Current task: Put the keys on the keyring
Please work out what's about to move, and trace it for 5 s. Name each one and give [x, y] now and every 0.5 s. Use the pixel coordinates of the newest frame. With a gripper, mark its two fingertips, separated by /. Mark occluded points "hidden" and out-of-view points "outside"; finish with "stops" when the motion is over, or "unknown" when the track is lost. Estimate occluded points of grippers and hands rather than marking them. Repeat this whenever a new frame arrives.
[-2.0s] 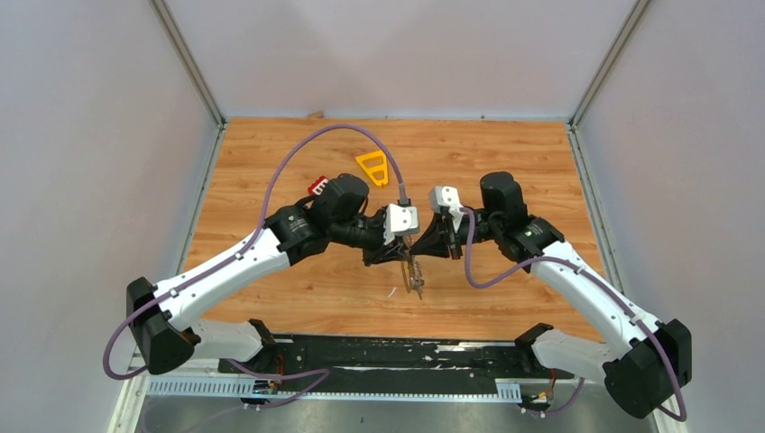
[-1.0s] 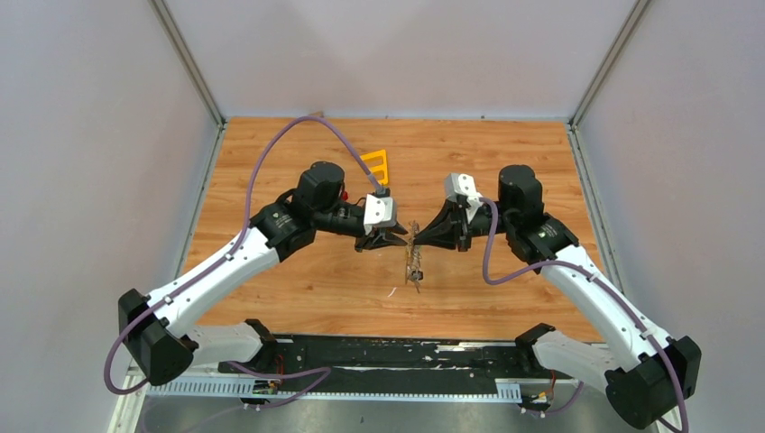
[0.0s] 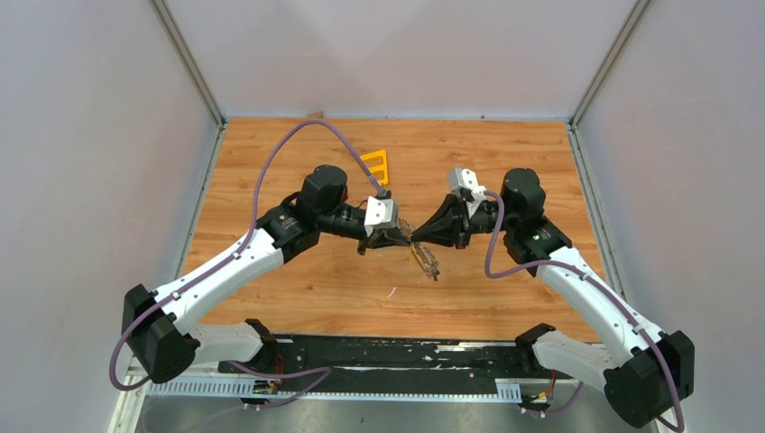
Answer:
metal keyring with keys: [420, 251] [415, 253] [414, 254] [414, 254] [413, 254] [413, 254] [413, 254] [402, 255] stops

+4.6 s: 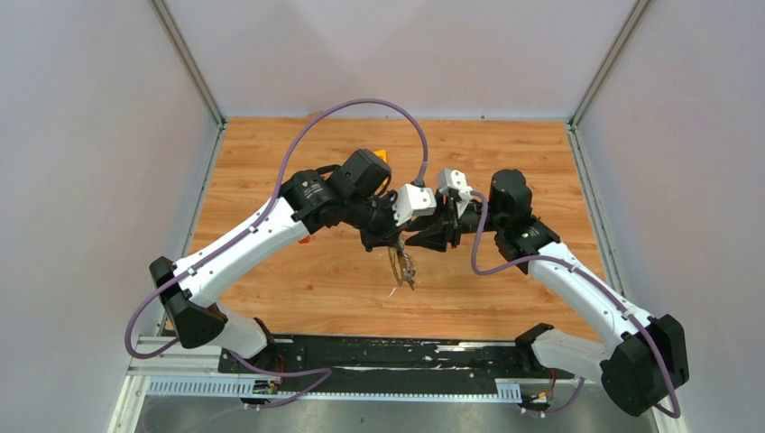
robot's left gripper: [398, 245]/[398, 245] [400, 246]/[400, 246] [400, 245]/[400, 245] [399, 246]/[399, 246] [394, 235]/[396, 249] [390, 224]/[392, 244] [404, 229]/[404, 246] [406, 234]/[406, 241] [409, 237]/[409, 238] [406, 236]/[406, 236] [391, 232]/[391, 232]

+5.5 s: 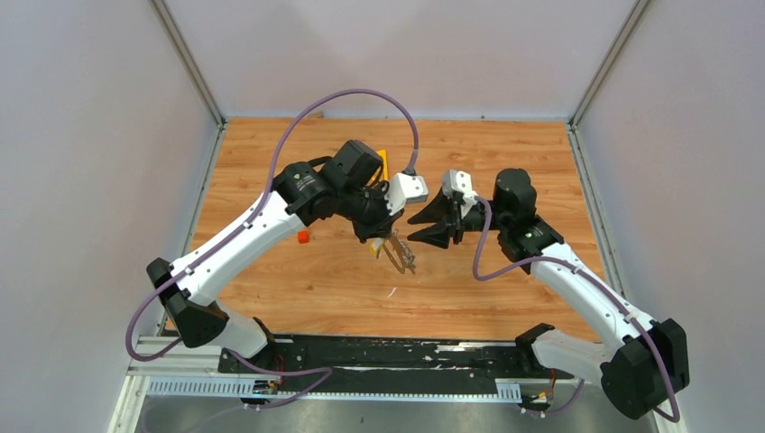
metal keyring with keys: [398, 249] [397, 256] [397, 264] [396, 264] [395, 264] [398, 263] [403, 259] [410, 249] stops
robot's left gripper: [390, 236]/[390, 236] [388, 246]/[388, 246] [392, 250]/[392, 250] [394, 249]/[394, 249] [395, 249]/[395, 249] [394, 250]/[394, 250] [391, 237]/[393, 249] [398, 227]/[400, 246] [409, 233]/[409, 246] stops
robot's right gripper: [407, 236]/[407, 222] [405, 238]/[404, 225] [399, 243]/[398, 232] [397, 243]/[396, 237] [396, 244]/[395, 240] [395, 244]/[395, 242] [401, 241]/[400, 240] [410, 229]/[410, 228] stops

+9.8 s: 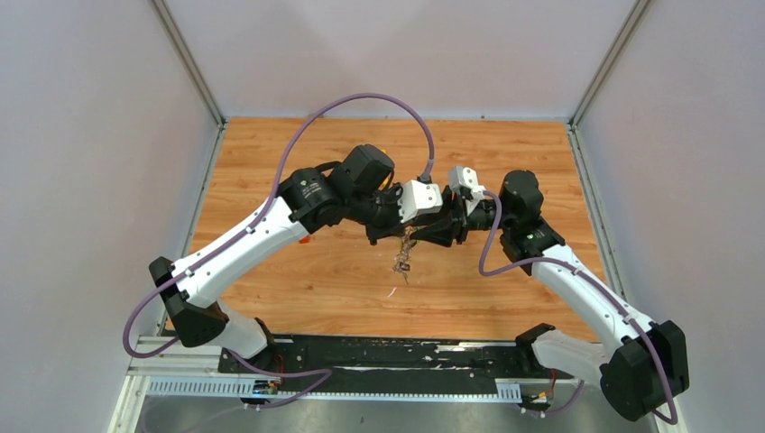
metal keyring with keys: [404, 252] [403, 252] [409, 255] [412, 253] [415, 251] [417, 250] stops

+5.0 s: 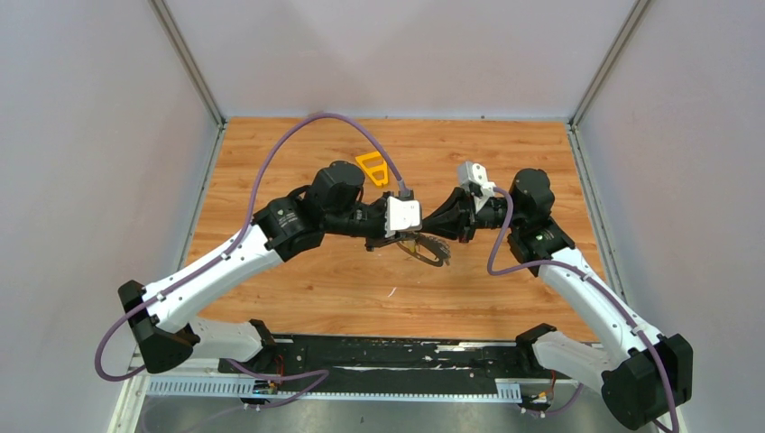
metal keyring with keys: [422, 248] [423, 248] [425, 248] [421, 249] [408, 252] [406, 250] [404, 247] [404, 252] stops
robot's left gripper: [414, 230]/[415, 237] [415, 232]/[415, 234] [417, 233]/[417, 233] [415, 232]/[415, 232] [403, 235]/[403, 235] [399, 235]/[399, 235] [399, 229]/[399, 229] [393, 236]/[393, 236] [398, 241]/[398, 241] stops
robot's right gripper: [415, 227]/[414, 225] [415, 227]/[415, 226] [415, 228]/[415, 226] [416, 227]/[416, 226] [416, 230]/[416, 220] [414, 229]/[414, 226] [407, 236]/[407, 232] stops

